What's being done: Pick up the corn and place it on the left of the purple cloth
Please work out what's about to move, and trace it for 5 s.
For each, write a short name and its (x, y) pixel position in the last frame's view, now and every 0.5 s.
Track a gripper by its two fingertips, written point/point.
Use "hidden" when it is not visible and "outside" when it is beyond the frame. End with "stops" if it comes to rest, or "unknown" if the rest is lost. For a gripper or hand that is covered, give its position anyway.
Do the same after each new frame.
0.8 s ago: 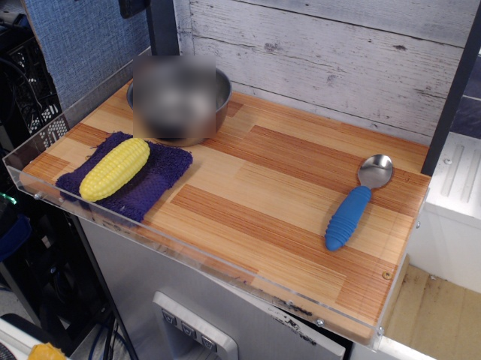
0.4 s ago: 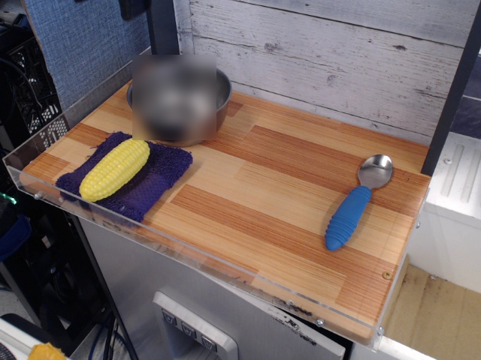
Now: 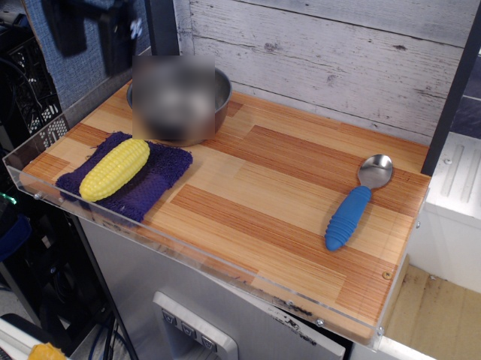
yellow toy corn cob: (115, 169) (115, 169) (115, 169) (115, 169) (115, 169) (119, 155) (124, 130) (121, 105) (80, 74) (64, 80) (63, 122)
black robot gripper: (73, 53)/(116, 73) (54, 108)/(96, 131) (82, 130)/(126, 149) (89, 144)/(132, 166) (88, 156)/(128, 182) (96, 148)/(133, 172) (103, 123)/(138, 144) (101, 97)/(133, 116) (59, 70)/(90, 86) (43, 76)/(72, 91) (46, 119)/(71, 134)

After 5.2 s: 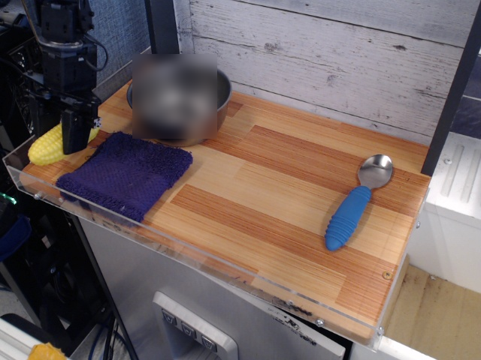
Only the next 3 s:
yellow toy corn cob: (63, 140) (66, 153) (70, 151) stops
black robot gripper: (47, 137)/(71, 152) (45, 136)/(76, 149) (42, 79)/(79, 95) (73, 41)/(123, 57) (101, 39)/(146, 55) (113, 37)/(154, 54) (112, 36)/(153, 53)

